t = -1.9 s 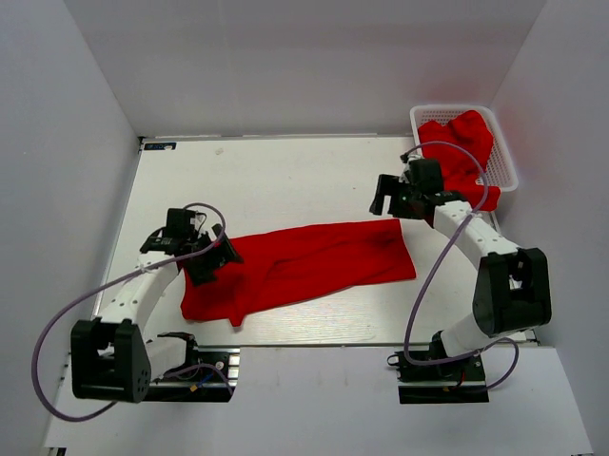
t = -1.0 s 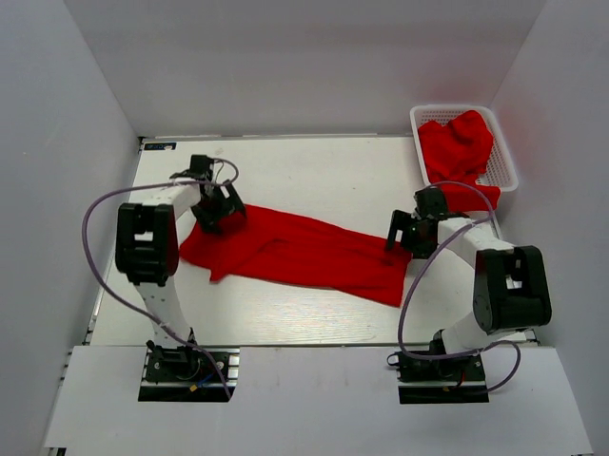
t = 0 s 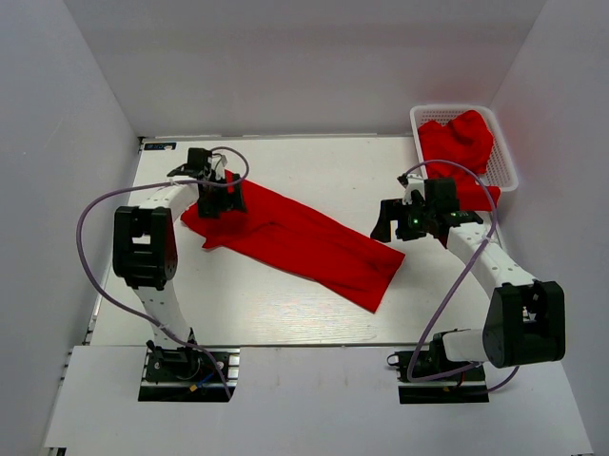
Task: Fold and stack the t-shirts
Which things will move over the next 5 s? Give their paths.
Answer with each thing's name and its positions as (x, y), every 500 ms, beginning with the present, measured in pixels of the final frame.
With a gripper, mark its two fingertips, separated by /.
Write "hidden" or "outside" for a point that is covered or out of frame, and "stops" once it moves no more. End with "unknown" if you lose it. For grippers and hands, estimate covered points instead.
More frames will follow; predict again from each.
red t-shirt: (293, 241) (293, 241) (293, 241) (293, 241) (293, 241) (293, 241) (295, 239) (301, 229) (295, 235) stops
robot's left gripper: (219, 216)/(246, 211) (229, 218)/(250, 215) (243, 220)/(243, 220) (246, 211)/(246, 211) (248, 203)/(260, 207) (226, 168)/(252, 168) (229, 206)/(255, 199) (268, 158)/(285, 152) (304, 149)/(321, 147) (285, 127)/(307, 124) (238, 183)/(266, 178)
robot's right gripper: (372, 234)/(396, 231) (373, 234)/(397, 231) (373, 234)/(398, 231) (373, 235)/(398, 231) (375, 234)/(399, 231) (363, 236)/(386, 231) (339, 256)/(359, 251) (322, 282)/(337, 271) (293, 307)/(299, 292) (288, 281)/(298, 262) (308, 283)/(329, 270)

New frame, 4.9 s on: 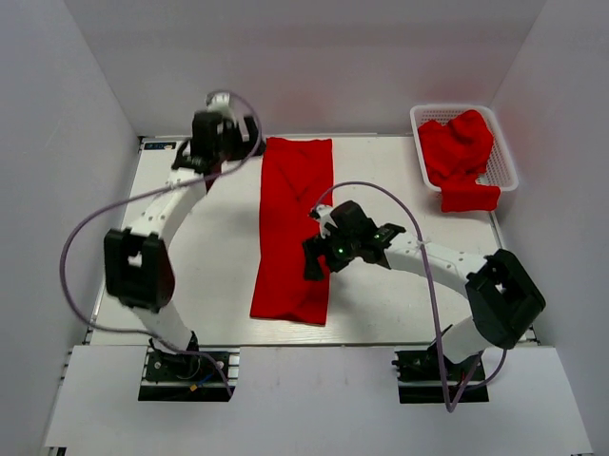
red t-shirt: (293, 232) (293, 232) (293, 232) (293, 233) (294, 235) (295, 219) (295, 207) (295, 203) (295, 198) stops
robot's left gripper: (238, 150)/(267, 146) (242, 285)/(268, 278) (246, 303)/(272, 296) (258, 309)/(261, 308) (258, 312)/(258, 312) (266, 278)/(266, 278) (270, 233)/(270, 233) (268, 214)/(268, 214) (265, 202)/(265, 202) (246, 171)/(270, 158) (242, 213)/(267, 203)
robot's right gripper: (304, 277)/(325, 264) (322, 318)/(342, 312) (309, 318)/(329, 316) (318, 318)/(320, 318) (325, 318)/(325, 318) (322, 289)/(322, 289) (325, 241)/(325, 241) (324, 222)/(324, 222) (324, 210)/(324, 210) (312, 174)/(332, 180) (325, 209)/(344, 213)

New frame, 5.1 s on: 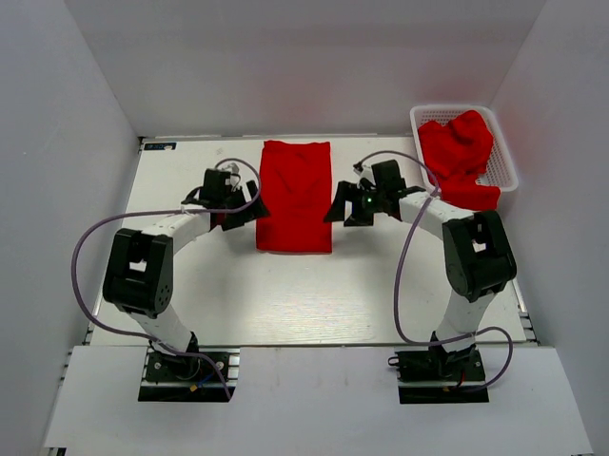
red t-shirt: (295, 198) (295, 198) (295, 199) (293, 205) (294, 217) (293, 220) (290, 213) (290, 202) (290, 193) stops
robot's left gripper: (243, 224)/(269, 215) (250, 245)/(275, 241) (255, 244)/(272, 242) (266, 251)/(266, 251) (269, 264)/(269, 264) (263, 246)/(263, 246) (259, 206)/(259, 206) (259, 182)/(259, 182) (260, 173)/(260, 173) (241, 169)/(263, 157) (243, 163)/(265, 156)
robot's right gripper: (325, 220)/(344, 223) (318, 246)/(337, 248) (313, 245)/(331, 247) (325, 251)/(325, 251) (336, 267)/(336, 267) (330, 239)/(330, 239) (326, 200)/(326, 200) (326, 182)/(326, 182) (323, 168)/(323, 168) (309, 148)/(322, 145) (318, 155)/(334, 150)

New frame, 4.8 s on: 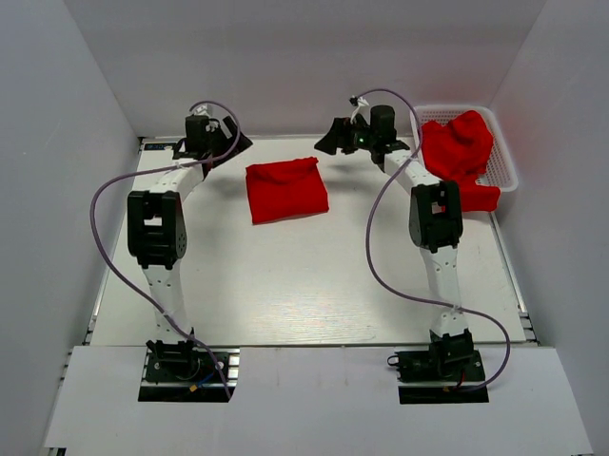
red t-shirt: (287, 191) (288, 191) (292, 201) (296, 223) (299, 245) (300, 246) (300, 246) (300, 241) (298, 237) (297, 232) (297, 231)
robot's left gripper: (231, 155)/(252, 142) (257, 189)/(278, 184) (265, 210)/(285, 206) (258, 238)/(283, 233) (253, 212)/(280, 207) (254, 225)/(278, 220) (271, 223)/(271, 223) (272, 215)/(272, 215) (264, 206)/(264, 206) (249, 210)/(265, 206) (235, 194)/(262, 188)
robot's right gripper: (315, 144)/(330, 141) (309, 176)/(324, 169) (305, 209)/(318, 205) (322, 252)/(337, 248) (317, 207)/(336, 201) (319, 209)/(339, 206) (326, 216)/(327, 216) (327, 208)/(327, 208) (327, 195)/(327, 195) (318, 187)/(321, 186) (318, 179)/(337, 174)

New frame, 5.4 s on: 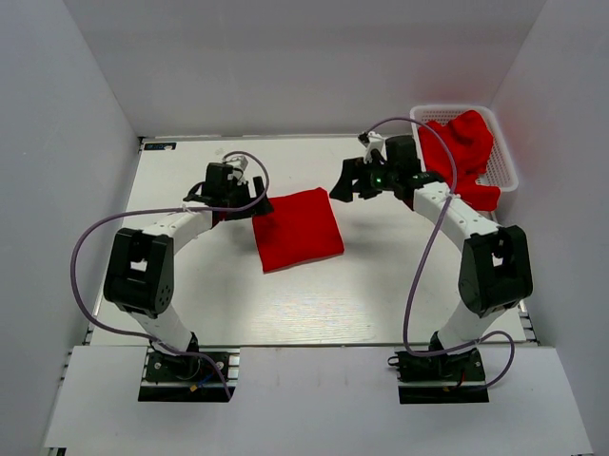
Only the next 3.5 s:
red t-shirt: (297, 230) (296, 227) (275, 210) (232, 184) (197, 168) (184, 162) (178, 159) (176, 159)
robot's left gripper: (246, 213)/(272, 209) (256, 221)/(269, 219) (256, 200)/(256, 200) (196, 169)/(196, 169) (167, 154)/(167, 154) (152, 144)/(153, 144) (138, 139)/(167, 138) (195, 141)/(223, 137)
robot's right gripper: (331, 193)/(351, 188) (336, 194)/(357, 190) (347, 198)/(369, 196) (356, 192)/(380, 192) (354, 190)/(377, 193) (353, 193)/(376, 197) (351, 193)/(373, 198) (356, 199)/(379, 201)

